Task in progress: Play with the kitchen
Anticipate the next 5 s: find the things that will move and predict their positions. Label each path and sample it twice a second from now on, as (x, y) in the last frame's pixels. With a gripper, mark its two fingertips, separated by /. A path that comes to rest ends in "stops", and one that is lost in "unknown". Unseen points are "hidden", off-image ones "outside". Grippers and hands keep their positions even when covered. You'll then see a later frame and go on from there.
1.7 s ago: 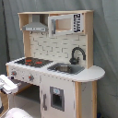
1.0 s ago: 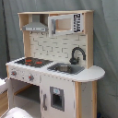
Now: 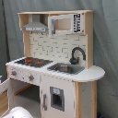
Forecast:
gripper: outside/(1, 75) outside/(2, 75) outside/(4, 75) (2, 67)/(7, 76) (7, 67)/(11, 77) (11, 67)/(14, 77) (12, 68)/(15, 79) (11, 70)/(13, 80) (13, 70)/(15, 80) (12, 69)/(15, 79) (12, 70)/(15, 79)

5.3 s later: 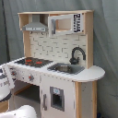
gripper: (12, 69)/(15, 78) (14, 71)/(15, 75) (14, 73)/(14, 73) (14, 73)/(14, 73) (14, 73)/(14, 73) (14, 73)/(14, 73) (14, 73)/(14, 73) (14, 72)/(14, 72) (14, 72)/(14, 72) (13, 72)/(16, 73) (11, 69)/(17, 72)

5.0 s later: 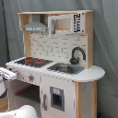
gripper: (11, 69)/(17, 72) (4, 67)/(11, 70) outside/(5, 67) outside outside outside outside outside outside outside outside

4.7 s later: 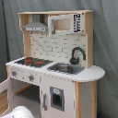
white oven door with window: (2, 99) (2, 99) (2, 99) (2, 99) (2, 99) (2, 99) (2, 99) (2, 99) (3, 100) (5, 101) (8, 102)
gripper: outside outside outside outside outside outside outside outside outside outside (2, 94)/(3, 105)

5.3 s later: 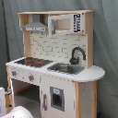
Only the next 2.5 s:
white oven door with window: (12, 103) (17, 102) (21, 102) (23, 101) (24, 100) (25, 100)
gripper: (10, 93)/(11, 104) (20, 94)/(21, 104) (25, 92)/(25, 103) (27, 90)/(26, 100) (31, 88)/(29, 98) (26, 85)/(25, 94)

